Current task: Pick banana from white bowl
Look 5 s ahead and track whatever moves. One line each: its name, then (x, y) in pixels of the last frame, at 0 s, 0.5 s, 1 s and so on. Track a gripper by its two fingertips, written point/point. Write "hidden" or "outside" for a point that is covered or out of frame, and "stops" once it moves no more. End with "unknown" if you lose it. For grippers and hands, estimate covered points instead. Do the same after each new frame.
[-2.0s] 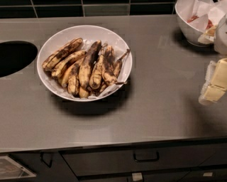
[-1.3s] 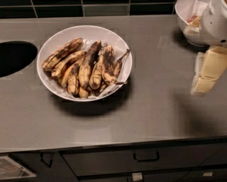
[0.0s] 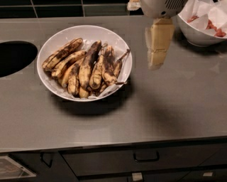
robot gripper: (129, 8)/(154, 68) (111, 4)/(137, 60) (96, 7)/(125, 55) (86, 7)/(116, 53) (83, 7)/(113, 52) (74, 17)/(105, 55) (70, 25)/(100, 59) (72, 34)/(98, 62) (74, 38)/(97, 64) (74, 38)/(96, 63) (69, 36)/(92, 60)

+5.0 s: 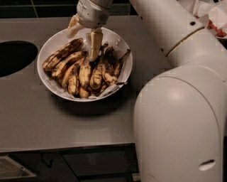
robot gripper: (69, 36)/(92, 60) (70, 37)/(92, 60) (72, 40)/(93, 63) (74, 43)/(97, 65) (74, 43)/(97, 65) (73, 41)/(96, 63) (72, 41)/(94, 63) (73, 44)/(94, 64) (77, 50)/(93, 64) (82, 55)/(92, 64) (81, 55)/(92, 64)

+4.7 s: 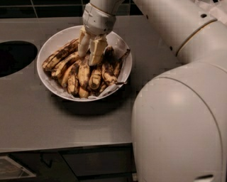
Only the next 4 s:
long dark-patched banana: (87, 64) (86, 63) (85, 63) (81, 63) (78, 63) (75, 63) (73, 63) (72, 63) (71, 61)
robot gripper: (82, 55)/(92, 64) (81, 55)/(91, 64) (80, 53)/(89, 63) (76, 50)/(86, 60) (72, 48)/(81, 57) (69, 46)/(79, 56) (68, 44)/(77, 54) (68, 41)/(77, 52) (66, 38)/(76, 50)

